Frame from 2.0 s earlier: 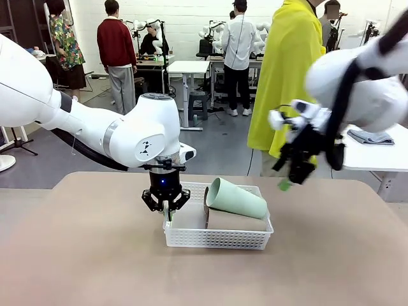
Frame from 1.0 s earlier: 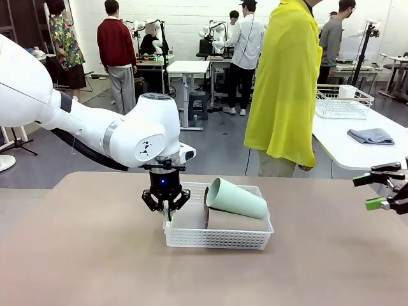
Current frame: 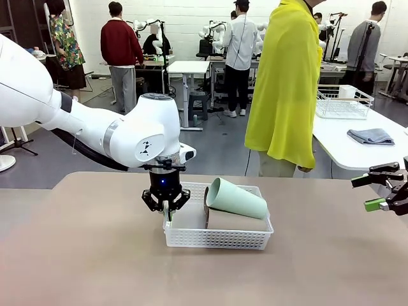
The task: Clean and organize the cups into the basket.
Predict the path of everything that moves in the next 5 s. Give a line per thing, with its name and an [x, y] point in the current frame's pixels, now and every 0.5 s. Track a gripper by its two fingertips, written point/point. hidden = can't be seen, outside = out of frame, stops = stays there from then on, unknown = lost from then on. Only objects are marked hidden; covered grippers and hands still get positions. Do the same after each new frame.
white plastic basket: [218, 217] [218, 217] [218, 217] [218, 217] [218, 217] [218, 217] [218, 217] [215, 215] [167, 201] [141, 200] [127, 203]
mint green cup: [235, 198] [235, 198] [235, 198] [235, 198] [235, 198] [235, 198] [235, 198] [233, 197] [188, 185] [164, 185] [152, 188]
brown cup: [234, 216] [234, 216] [234, 216] [234, 216] [234, 216] [234, 216] [234, 216] [232, 216] [186, 204] [161, 204] [148, 207]
robot's left gripper: [170, 219]/[168, 219] [170, 219]/[168, 219] [170, 219]/[168, 219] [170, 219]/[168, 219] [170, 219]/[168, 219] [170, 219]/[168, 219] [170, 219]/[168, 219] [169, 218]/[167, 218] [118, 199]/[116, 198] [79, 202]/[77, 201] [83, 202]/[81, 201]
robot's right gripper: [354, 185]/[366, 206] [354, 185]/[366, 206] [386, 206]/[390, 207] [384, 204]/[389, 207] [403, 195]/outside outside outside stops

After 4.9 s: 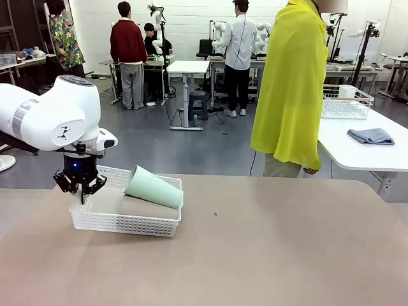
white plastic basket: [127, 203] [115, 206] [86, 207] [71, 206] [69, 206] [69, 212] stops
mint green cup: [152, 188] [141, 192] [113, 192] [98, 190] [95, 190] [90, 193] stops
brown cup: [148, 207] [134, 211] [104, 213] [89, 212] [87, 212] [82, 215] stops
robot's left gripper: [82, 202]/[80, 201] [77, 202]/[75, 202] [41, 202]/[39, 202] [19, 206]/[16, 205] [29, 206]/[19, 204] [38, 207]/[13, 202] [39, 202]/[7, 196] [21, 183]/outside outside [5, 174]/outside outside

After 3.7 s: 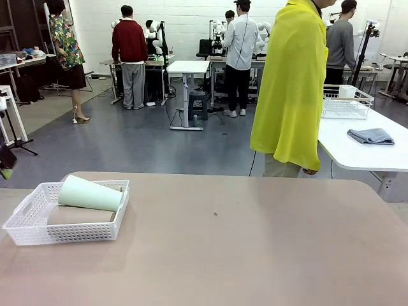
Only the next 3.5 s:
robot's left gripper: [7, 176]/outside [0, 174]/outside [4, 164]/outside outside outside outside outside outside

